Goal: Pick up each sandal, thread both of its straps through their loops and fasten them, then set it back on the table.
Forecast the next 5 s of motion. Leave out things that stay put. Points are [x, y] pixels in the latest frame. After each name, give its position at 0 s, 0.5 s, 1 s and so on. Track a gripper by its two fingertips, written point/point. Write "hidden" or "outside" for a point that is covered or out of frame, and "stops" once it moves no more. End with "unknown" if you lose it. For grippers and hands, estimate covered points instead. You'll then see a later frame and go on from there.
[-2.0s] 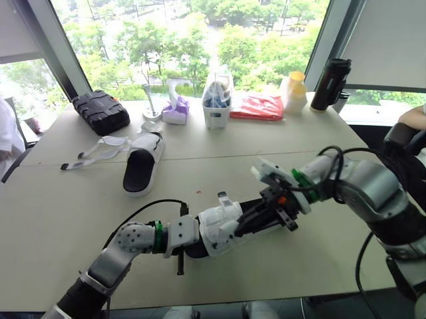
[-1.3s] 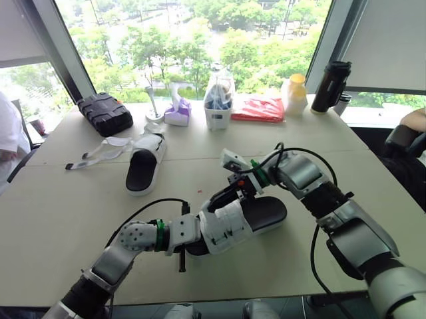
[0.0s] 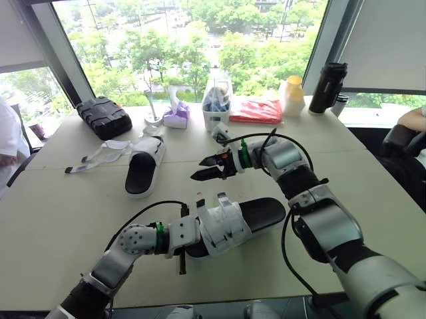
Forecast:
white sandal with black footbed: [234, 226] [234, 226] [234, 226] [234, 226] [233, 226] [233, 227] [232, 229] [230, 231] [224, 228] [222, 229] [219, 229]
white sandal with black footbed: [144, 165] [144, 165] [144, 165] [144, 165] [144, 166] [144, 167] [142, 168] [138, 167] [126, 164] stops
left gripper: [224, 231]/[224, 234] [224, 231]/[224, 234] [224, 232]/[224, 234] [224, 232]/[224, 235] [224, 232]/[224, 235] [224, 233]/[224, 236] [222, 235]/[222, 238] [219, 237]/[219, 240] [182, 245]/[182, 247] [170, 237]/[170, 239] [161, 227]/[161, 229]
right gripper: [199, 163]/[190, 177] [200, 194]/[195, 207] [195, 203]/[194, 210] [196, 201]/[198, 205] [199, 198]/[200, 206] [202, 196]/[201, 209] [211, 183]/[209, 200] [231, 152]/[228, 173] [239, 187]/[243, 209] [206, 203]/[214, 223] [198, 229]/[205, 231]

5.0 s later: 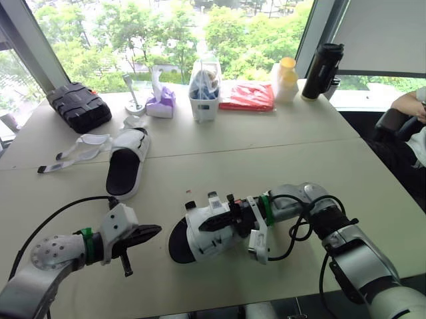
white sandal with black footbed: [219, 229] [237, 178] [263, 156] [265, 156] [265, 157] [267, 157] stops
white sandal with black footbed: [127, 163] [127, 162] [123, 163] [124, 163] [126, 162] [127, 161] [130, 159] [139, 168] [153, 181] [167, 195] [172, 217]
left gripper: [161, 227]/[161, 229] [161, 224]/[161, 226] [166, 224]/[166, 226] [166, 225]/[166, 227] [151, 201]/[153, 208] [132, 153]/[138, 166] [135, 137]/[137, 147] [149, 144]/[148, 153] [166, 158]/[165, 167] [183, 173]/[181, 181] [191, 204]/[188, 209]
right gripper: [198, 229]/[205, 231] [217, 161]/[221, 169] [251, 133]/[253, 141] [253, 132]/[253, 143] [253, 142]/[247, 161] [243, 152]/[233, 181] [236, 151]/[225, 179] [238, 151]/[227, 179] [243, 150]/[232, 177] [249, 149]/[237, 176] [248, 150]/[237, 177]

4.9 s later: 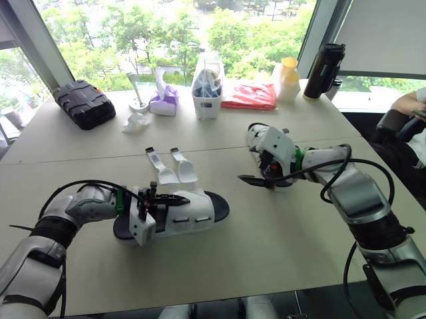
white sandal with black footbed: [270, 156] [269, 156] [267, 156] [264, 156] [263, 158] [263, 158] [262, 158] stops
white sandal with black footbed: [172, 216] [172, 223] [170, 225] [169, 226] [169, 227] [169, 227] [166, 227] stops
left gripper: [190, 201]/[188, 207] [191, 214]/[188, 219] [182, 207]/[171, 230] [138, 196]/[144, 222] [139, 190]/[151, 207] [139, 192]/[152, 208] [138, 191]/[152, 207] [139, 186]/[154, 197] [151, 177]/[164, 179] [163, 168]/[169, 169] [159, 164]/[163, 165]
right gripper: [249, 150]/[238, 176] [246, 153]/[235, 179] [242, 155]/[232, 181] [233, 168]/[228, 199] [222, 199]/[222, 209] [210, 215]/[211, 220] [194, 218]/[194, 221] [190, 217]/[190, 221] stops

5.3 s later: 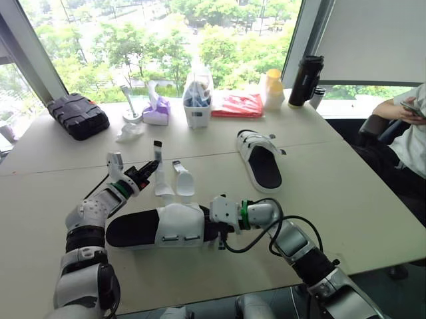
left gripper: [157, 161]/[159, 162] [182, 207]/[184, 211] [173, 249]/[173, 256] [164, 270]/[161, 291] [153, 269]/[153, 306] [155, 273]/[162, 299] [177, 269]/[184, 286] [178, 275]/[180, 279] [173, 218]/[175, 220] [174, 210]/[176, 212] [177, 217]/[178, 219]

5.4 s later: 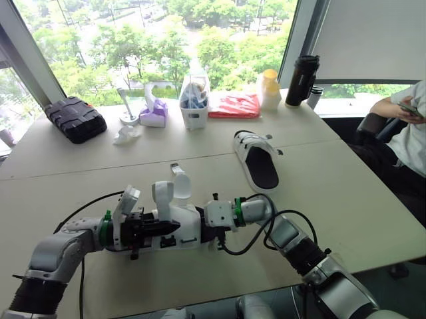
left gripper: [179, 223]/[180, 225] [178, 230]/[178, 232] [177, 236]/[176, 239] [171, 231]/[174, 241] [164, 227]/[172, 243] [158, 225]/[166, 246] [150, 229]/[154, 249] [148, 252]/[152, 286] [157, 250]/[163, 283] [166, 248]/[174, 280] [172, 257]/[179, 277]

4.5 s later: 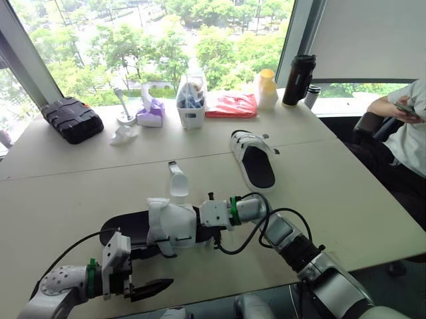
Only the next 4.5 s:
left gripper: [166, 248]/[174, 280] [172, 257]/[179, 277] [177, 289]/[177, 292] [175, 294]/[174, 296] [176, 239]/[176, 242] [167, 217]/[172, 219] [157, 195]/[167, 197] [137, 165]/[151, 166] [130, 205]/[143, 210] [126, 220]/[132, 224]

